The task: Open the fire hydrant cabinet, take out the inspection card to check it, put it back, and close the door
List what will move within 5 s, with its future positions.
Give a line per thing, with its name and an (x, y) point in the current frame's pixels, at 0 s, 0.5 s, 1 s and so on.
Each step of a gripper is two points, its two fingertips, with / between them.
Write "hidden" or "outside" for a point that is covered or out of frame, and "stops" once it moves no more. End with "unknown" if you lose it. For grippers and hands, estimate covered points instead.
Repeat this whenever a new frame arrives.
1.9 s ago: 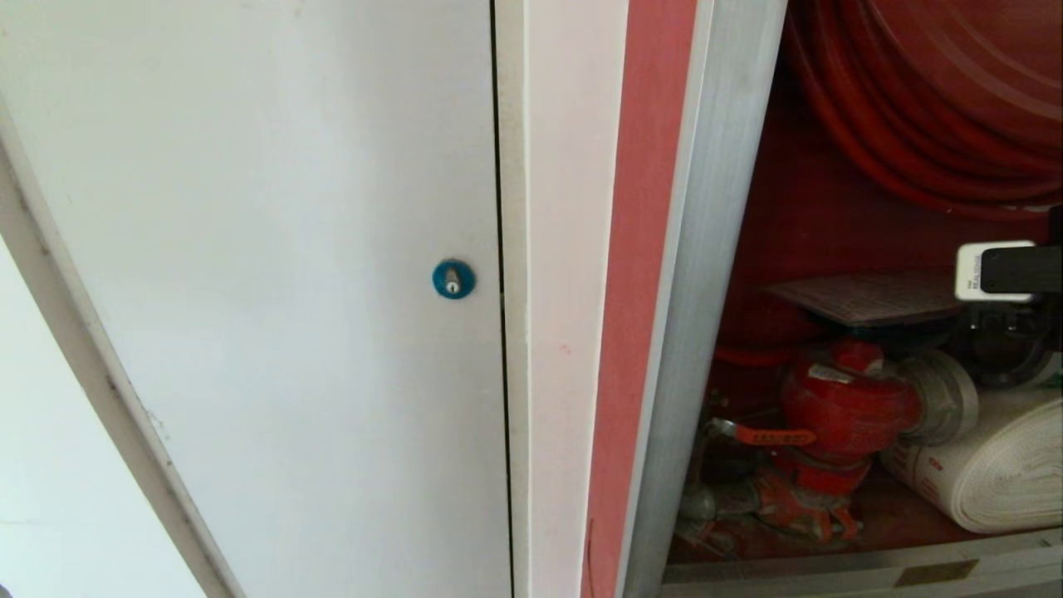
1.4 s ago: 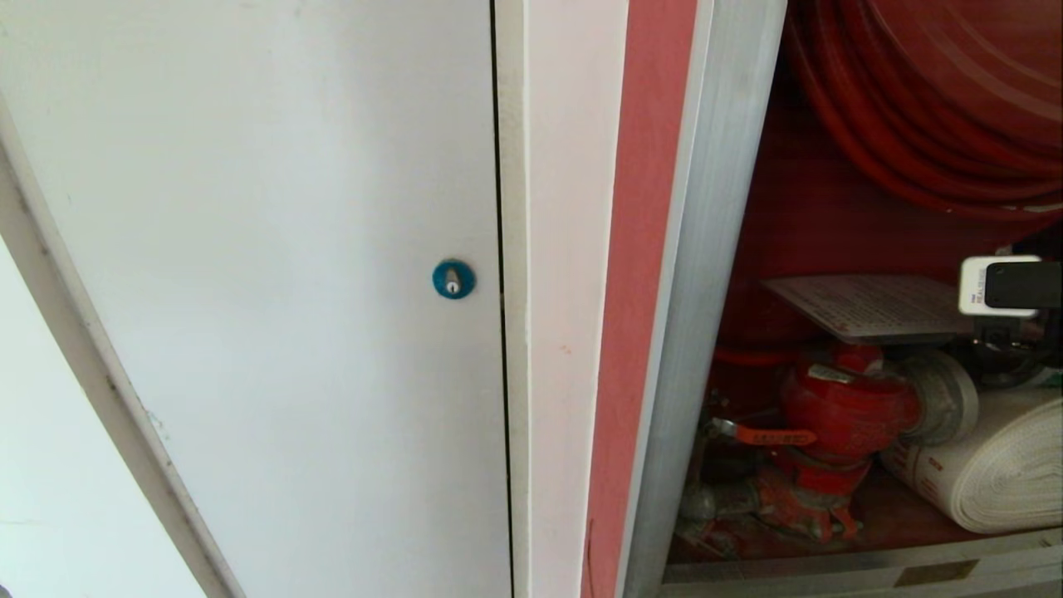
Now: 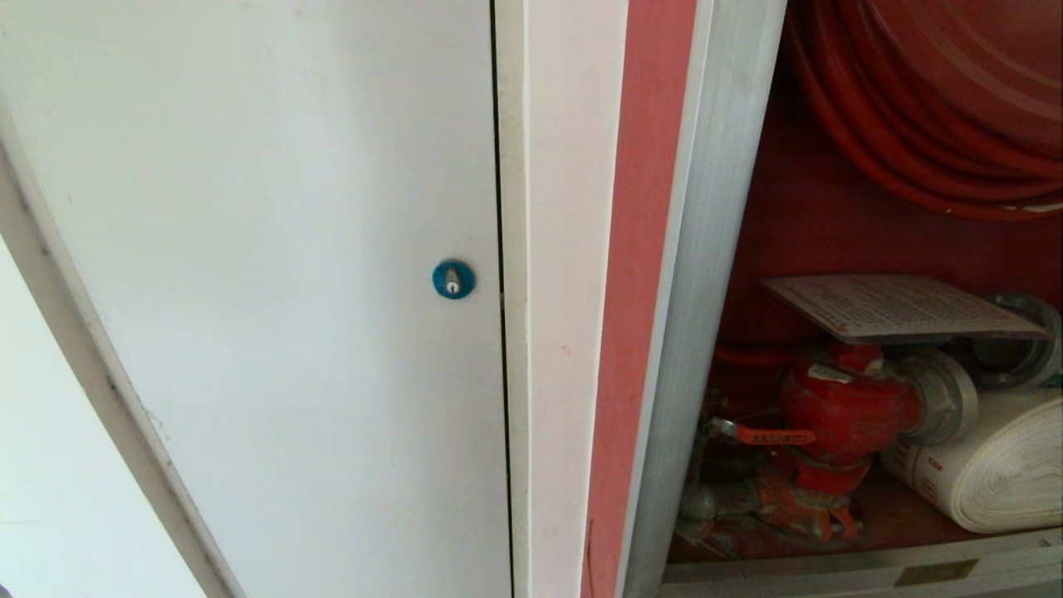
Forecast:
laminated inspection card: (899, 307) (899, 307) (899, 307) (899, 307) (899, 307) (899, 307) (899, 307) (899, 307) (890, 303) (875, 294) (826, 269)

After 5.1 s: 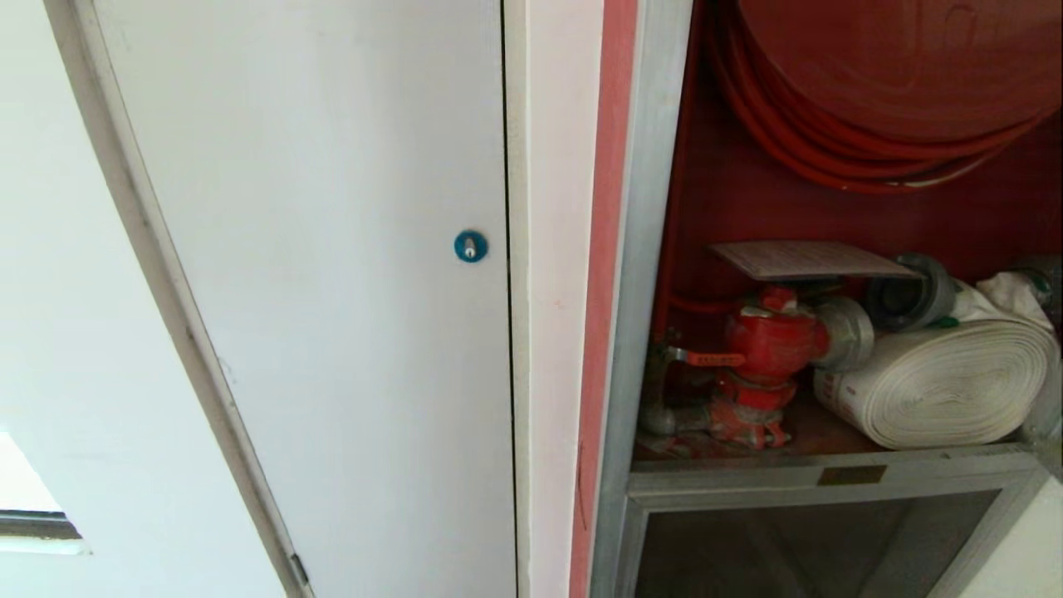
laminated inspection card: (811, 261) (770, 240) (739, 224) (724, 216) stops
metal-framed glass cabinet door: (1053, 424) (1034, 363) (1018, 302) (1008, 265) stops

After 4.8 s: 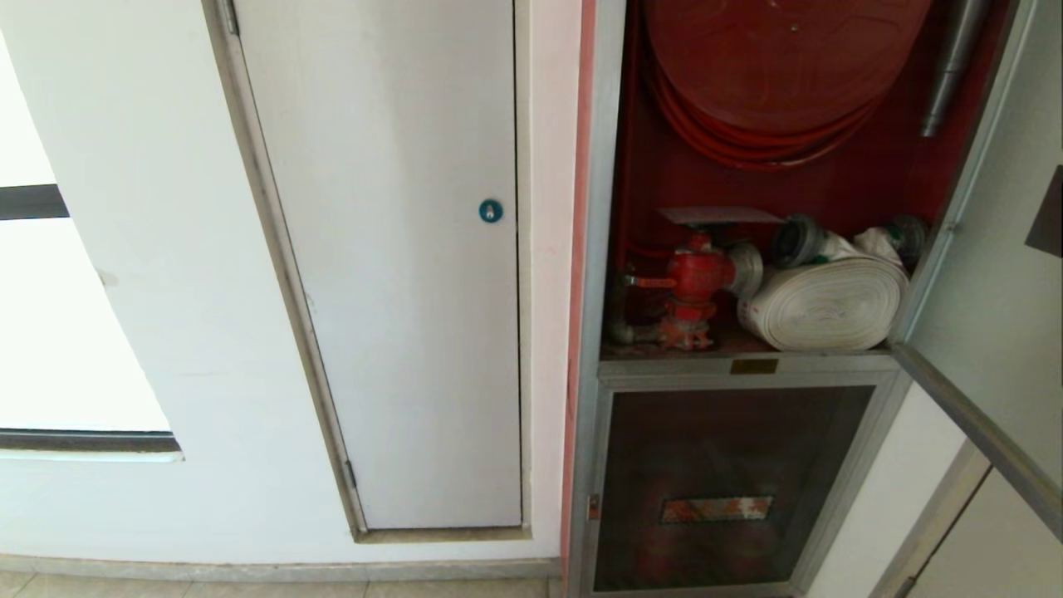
metal-framed glass cabinet door: (1005, 262) (1005, 262) (1005, 262) (1004, 265) (1003, 268) (1003, 277) (1002, 288) (994, 291) (920, 233) (852, 189) (822, 177)
robot's right gripper: outside outside outside outside outside outside outside outside (981, 241)/(981, 242) (840, 218)/(841, 219) (785, 239)/(785, 239)

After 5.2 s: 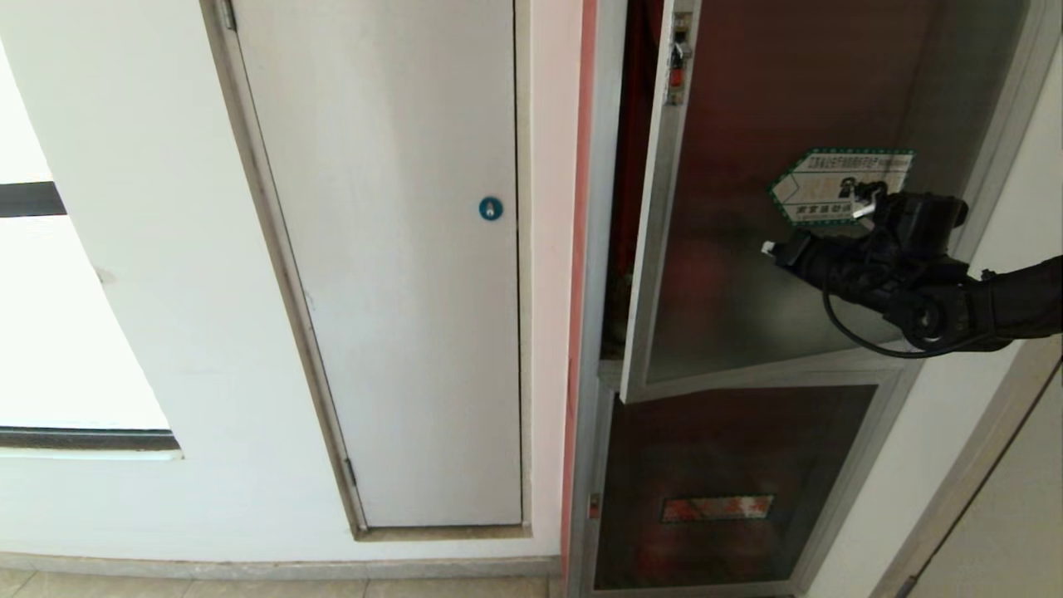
robot's right gripper: (784, 244)/(785, 244) (824, 252)/(825, 253) (953, 323)/(954, 323) outside stops

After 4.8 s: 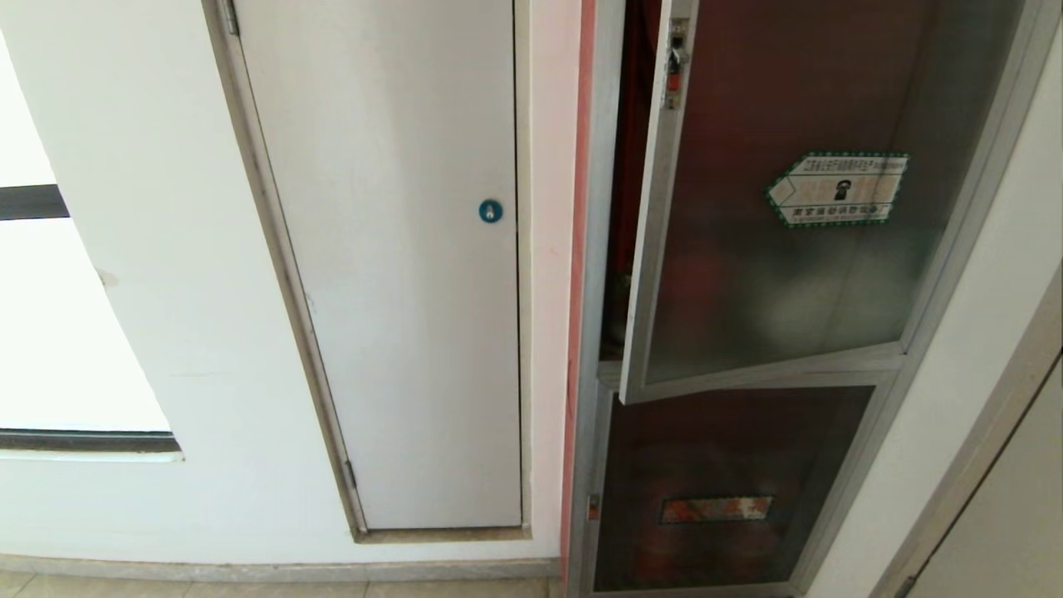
metal-framed glass cabinet door: (816, 176) (816, 176) (824, 181) (870, 198) (910, 229) (936, 258) (961, 287) (972, 299) stops

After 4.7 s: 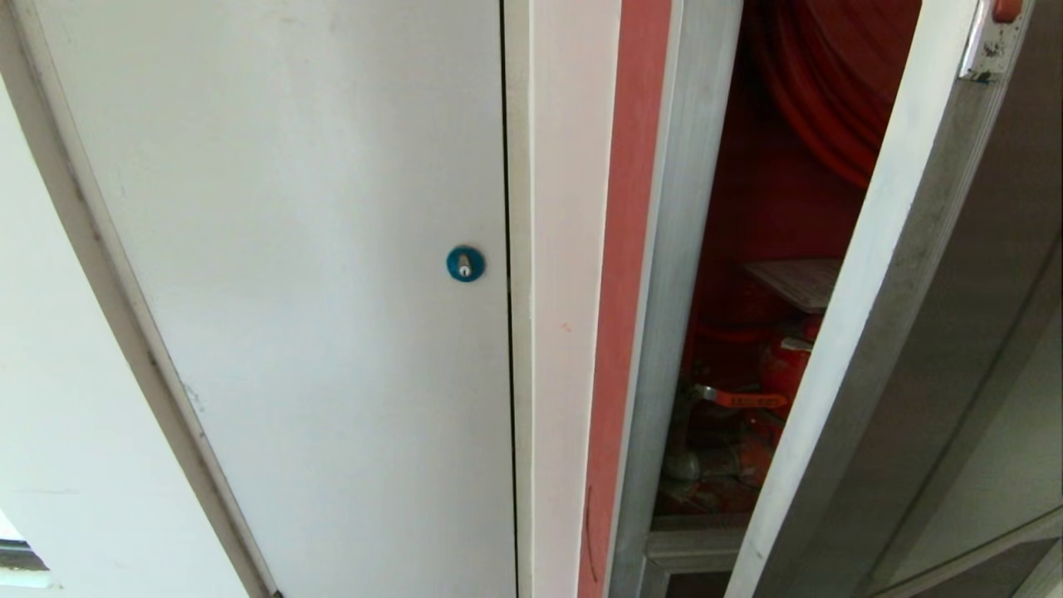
metal-framed glass cabinet door: (972, 299) (972, 299) (972, 299) (972, 299) (969, 299) (948, 292) (923, 283) (897, 267) (884, 257) stops
robot's right gripper: outside outside (1038, 557)/(1036, 555) (946, 479)/(945, 478) (868, 456)/(867, 454) (821, 434)/(821, 433) (774, 425)/(774, 424) (738, 409)/(739, 408) (721, 383)/(722, 383) (724, 373)/(725, 372) (764, 327)/(764, 326)

